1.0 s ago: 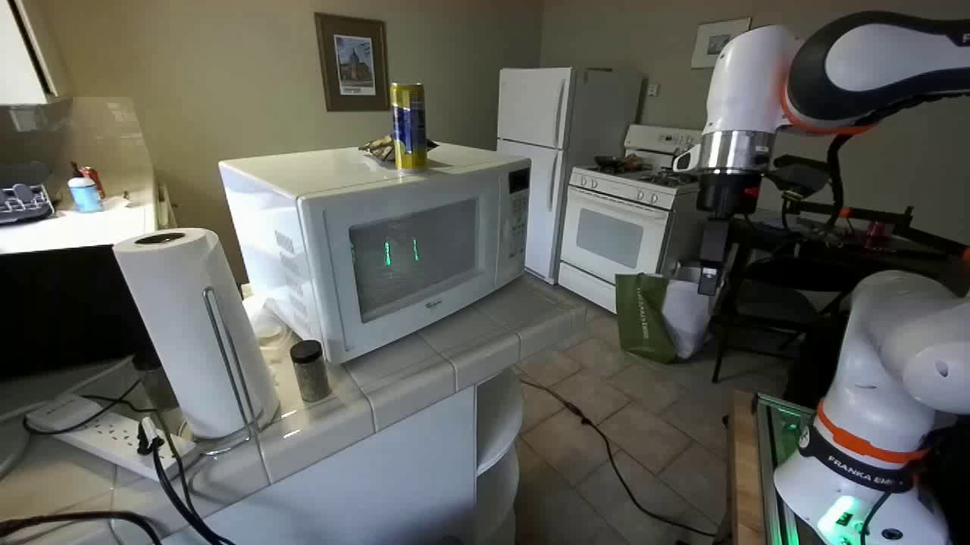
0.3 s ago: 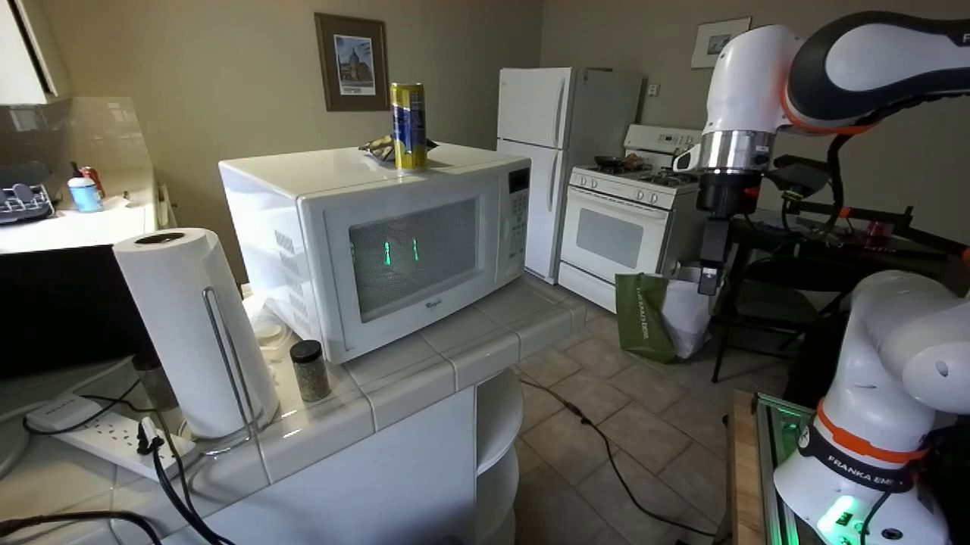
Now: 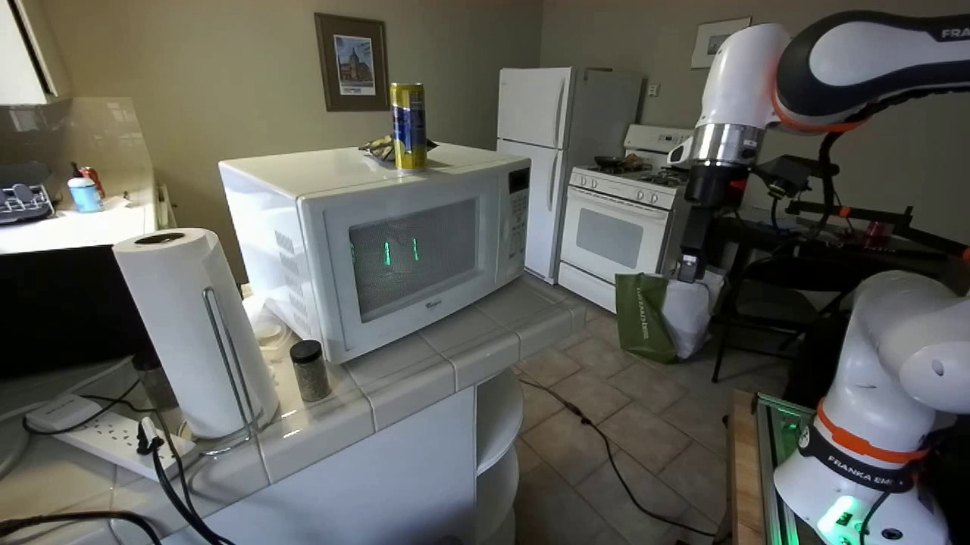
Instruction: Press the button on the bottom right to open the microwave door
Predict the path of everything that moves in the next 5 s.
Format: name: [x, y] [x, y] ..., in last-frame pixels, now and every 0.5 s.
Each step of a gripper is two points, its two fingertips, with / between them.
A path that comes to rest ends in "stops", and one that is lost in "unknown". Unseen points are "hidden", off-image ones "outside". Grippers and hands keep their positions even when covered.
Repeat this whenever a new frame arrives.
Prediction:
gripper: [693, 280]/[684, 284] [628, 279]/[612, 265] [585, 274]/[572, 253] [581, 273]/[567, 252] [565, 275]/[554, 253] [545, 269]/[543, 261] [528, 273]/[528, 273] [516, 275]/[516, 274] stops

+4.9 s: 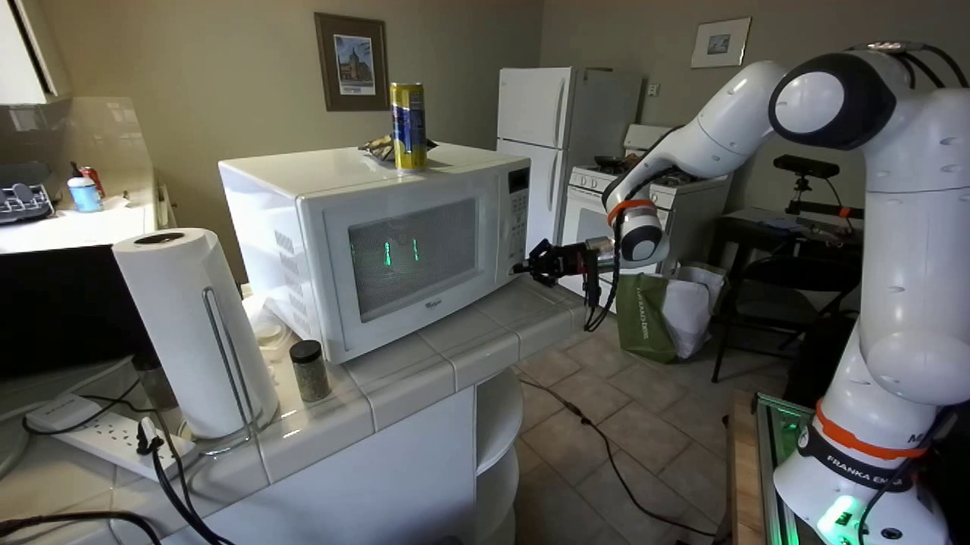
white microwave door: [415, 257] [428, 265] [440, 273] [452, 285] [450, 312] [425, 336] [400, 349] [391, 353] stops
gripper: [513, 272]/[512, 272] [511, 272]/[511, 272] [510, 275]/[510, 274] [530, 284]/[530, 284] [579, 251]/[568, 244] [581, 179]/[572, 171] [574, 161]/[565, 155] stops

